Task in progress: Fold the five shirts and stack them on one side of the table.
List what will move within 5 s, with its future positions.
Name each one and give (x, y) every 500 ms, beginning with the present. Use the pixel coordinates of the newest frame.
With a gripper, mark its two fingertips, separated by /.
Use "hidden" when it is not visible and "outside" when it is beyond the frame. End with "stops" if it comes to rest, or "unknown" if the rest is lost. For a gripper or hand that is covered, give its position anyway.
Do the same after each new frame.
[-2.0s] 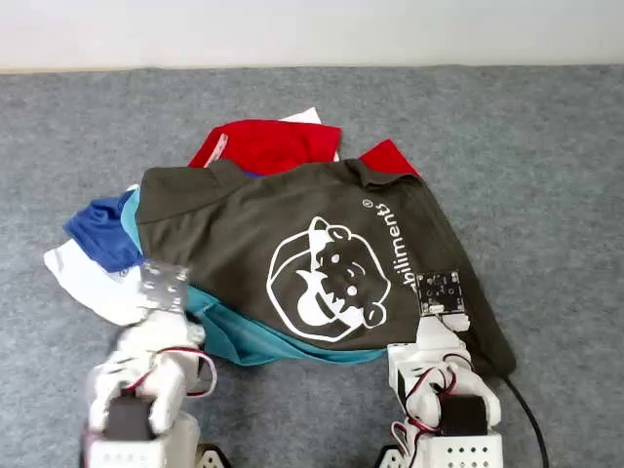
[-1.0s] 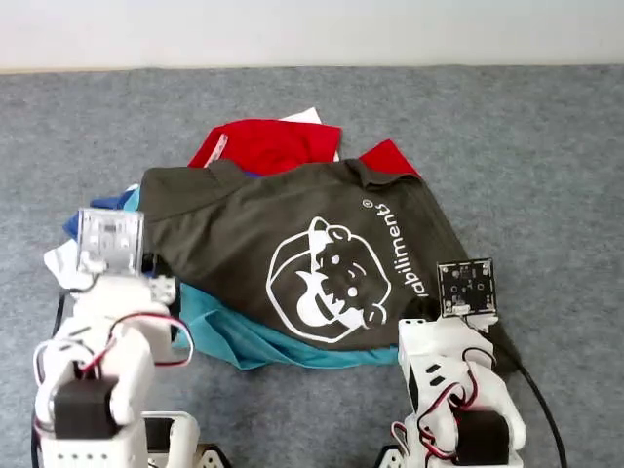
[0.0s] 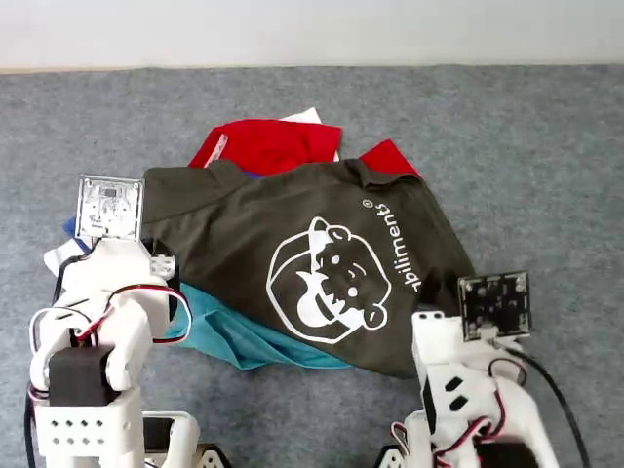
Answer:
dark olive printed shirt: (320, 257) (320, 257) (320, 257) (320, 259) (320, 263) (320, 266) (265, 276) (173, 292) (82, 307) (44, 318) (44, 320)
teal shirt: (244, 287) (244, 287) (244, 287) (237, 289) (226, 292) (214, 296) hidden hidden hidden hidden hidden
royal blue shirt: (175, 234) (175, 234) (175, 234) (174, 233) (171, 232) (169, 231) (164, 226) (157, 220) (151, 213) stops
red shirt: (288, 185) (288, 185) (288, 185) (286, 185) (283, 184) (280, 184) (269, 186) (252, 191) (234, 195) stops
white printed shirt: (175, 229) (175, 229) (175, 229) (174, 228) (172, 227) (170, 225) (167, 217) (163, 204) (159, 192) stops
left gripper: (149, 244)/(139, 244) (176, 227)/(165, 226) (230, 217)/(211, 211) (252, 227)/(231, 220) (242, 247)/(227, 242) (231, 268)/(223, 264) outside outside outside outside outside
right gripper: (432, 275)/(446, 273) (444, 258)/(457, 256) (449, 261)/(461, 261) (456, 270)/(467, 270) (468, 273)/(478, 274) (480, 277)/(490, 278) (485, 278)/(494, 280) (485, 278)/(494, 280) (485, 278)/(494, 280) (472, 276)/(482, 278) (467, 275)/(477, 276)

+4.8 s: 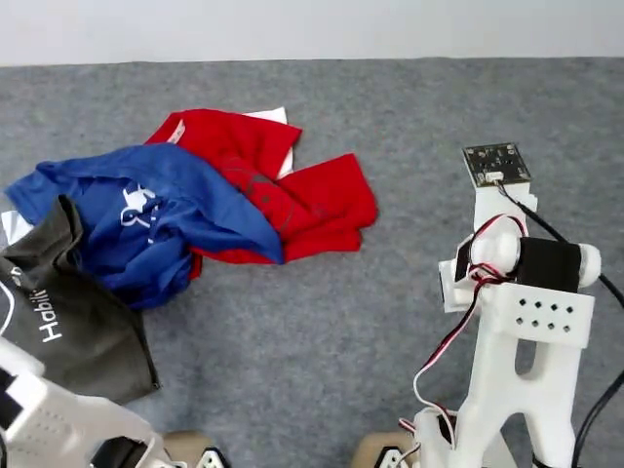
royal blue shirt: (149, 214) (149, 214) (149, 214) (137, 216) (106, 221) (75, 226) (51, 244) (47, 267) (46, 271) stops
left gripper: outside (90, 153)/(39, 161) (179, 191)/(130, 185) (232, 214)/(185, 200) outside outside outside outside outside (96, 181)/(57, 191) (175, 203)/(150, 206)

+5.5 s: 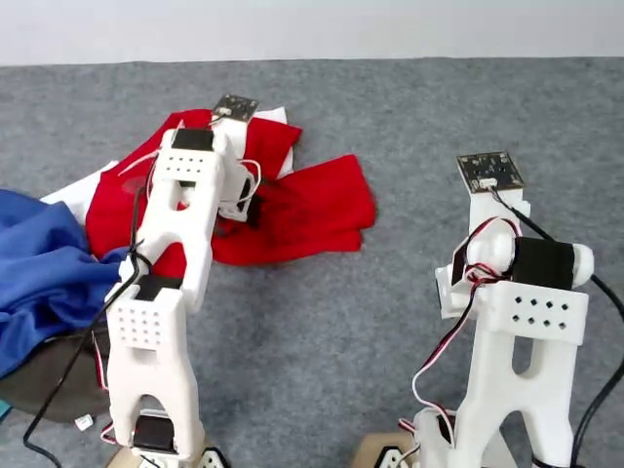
royal blue shirt: (44, 275) (44, 275) (44, 275) (44, 275) (44, 275) (44, 275) (44, 275) (44, 275) (46, 275) (63, 272) (75, 270)
red shirt: (231, 196) (195, 190) (76, 209) (21, 265) (15, 280) (15, 282) (15, 283) stops
white printed shirt: (158, 189) (158, 189) (158, 189) (158, 189) (158, 189) (158, 189) (158, 189) (158, 189) (161, 186) (225, 158) (306, 150)
left gripper: (253, 224)/(244, 220) (174, 168)/(167, 166) outside outside outside (29, 141)/(0, 161) (139, 180)/(106, 178) (205, 209)/(171, 196) (201, 196)/(184, 188) (232, 146)/(225, 143) (279, 116)/(271, 113)

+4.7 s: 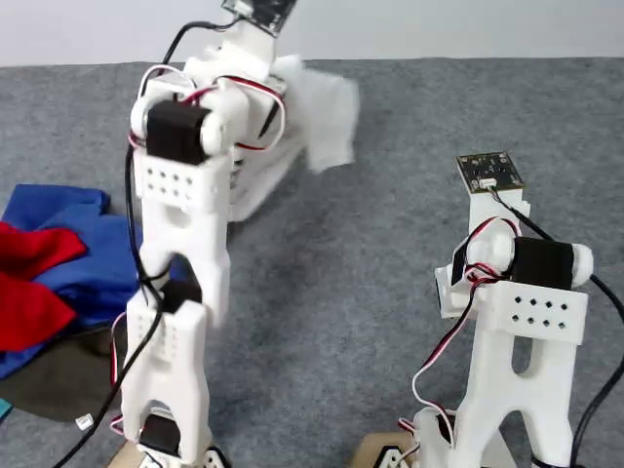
white printed shirt: (265, 141) (333, 156) (315, 180) (297, 205) (279, 229) (279, 230) (267, 232) (263, 235) (283, 231) stops
left gripper: (255, 122)/(248, 119) (294, 112)/(287, 108) (235, 142)/(221, 139) (176, 173)/(155, 169) (117, 203)/(90, 200) (117, 203)/(90, 200) (123, 214)/(96, 207) (117, 214)/(96, 207) (172, 238)/(141, 224) (237, 234)/(203, 219) (239, 233)/(206, 215)
right gripper: (464, 282)/(474, 283) (464, 282)/(474, 283) (422, 268)/(437, 264) (380, 255)/(400, 245) (337, 242)/(363, 226) (323, 232)/(343, 218) (321, 207)/(328, 202) (330, 171)/(336, 166) (383, 167)/(390, 162) (388, 165)/(395, 160) (388, 165)/(395, 160)

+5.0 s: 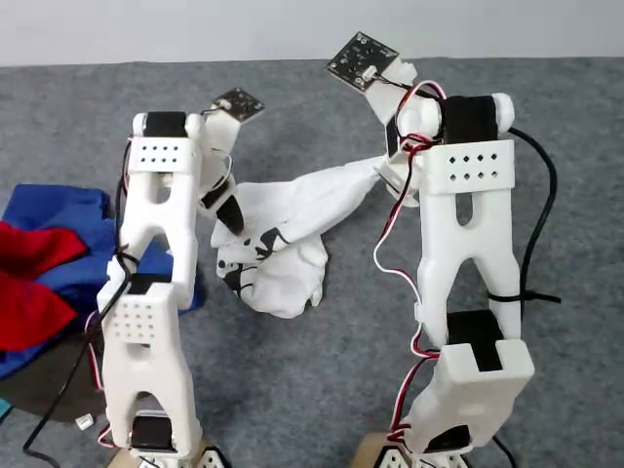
white printed shirt: (287, 231) (292, 228) (298, 225) (307, 226) (316, 231) (314, 238) (314, 238) (304, 209) (306, 172) (235, 200) (192, 249)
left gripper: (239, 233)/(206, 215) (220, 206)/(197, 194) (201, 179)/(189, 172) (213, 181)/(203, 176) (246, 201)/(231, 195) (281, 219)/(256, 210) (272, 212)/(265, 208) (240, 145)/(233, 141) (203, 75)/(193, 71) (189, 42)/(179, 38) (105, 129)/(96, 125)
right gripper: (388, 165)/(395, 160) (397, 161)/(404, 156) (407, 157)/(414, 152) (414, 160)/(421, 155) (417, 174)/(424, 169) (404, 209)/(411, 204) (402, 216)/(409, 212) (410, 197)/(417, 192) (476, 152)/(501, 133) (503, 123)/(522, 110) (460, 173)/(489, 154)

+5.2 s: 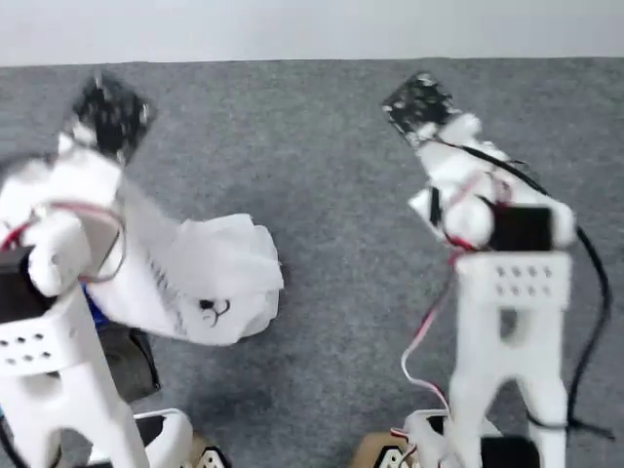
white printed shirt: (180, 268) (175, 308) (175, 310) (175, 311) (175, 312) (175, 312) (175, 312) (175, 312) (177, 312) (193, 309) (215, 292)
left gripper: (64, 175)/(55, 172) (47, 310)/(40, 305) (55, 315)/(48, 310) (63, 320)/(56, 315) (66, 322)/(59, 317) (66, 321)/(59, 316) (66, 321)/(59, 316) (67, 321)/(60, 316) (68, 322)/(61, 317) (78, 315)/(71, 310) (113, 297)/(106, 292)
right gripper: (437, 200)/(473, 177) (324, 224)/(357, 203) (279, 232)/(307, 211) (234, 240)/(257, 220) (215, 239)/(235, 221) (213, 232)/(231, 216) (212, 225)/(227, 212) (197, 248)/(213, 232) (207, 246)/(214, 240) (241, 232)/(248, 226) (275, 215)/(282, 210)

